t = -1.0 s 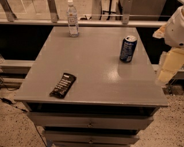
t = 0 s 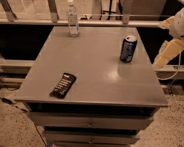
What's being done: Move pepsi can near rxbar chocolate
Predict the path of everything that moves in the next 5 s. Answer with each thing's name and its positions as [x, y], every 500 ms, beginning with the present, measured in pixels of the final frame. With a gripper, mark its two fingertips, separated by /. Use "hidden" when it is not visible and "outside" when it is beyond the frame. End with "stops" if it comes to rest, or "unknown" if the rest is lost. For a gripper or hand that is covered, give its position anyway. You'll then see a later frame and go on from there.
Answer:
blue pepsi can: [128, 49] [128, 49] [128, 49] [128, 49] [128, 49] [124, 46] [122, 45] [116, 46] [101, 47] [89, 55] [83, 60]
white robot gripper with yellow fingers: [155, 67]/[160, 25] [147, 64]/[154, 28] [138, 61]/[149, 31] [130, 58]/[142, 35] [121, 57]/[129, 41] [116, 51]/[121, 42] [114, 50]/[119, 41] [108, 51]/[113, 42] [93, 53]/[97, 43] [81, 61]/[86, 50] [75, 66]/[79, 56]

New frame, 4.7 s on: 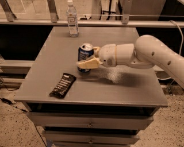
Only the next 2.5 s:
blue pepsi can: [85, 58] [81, 61] [80, 62] stops
white robot gripper with yellow fingers: [78, 64]/[82, 53] [74, 67]/[78, 57] [72, 69]/[76, 58] [72, 69]/[76, 57] [72, 76]/[80, 50] [90, 72]/[100, 41]

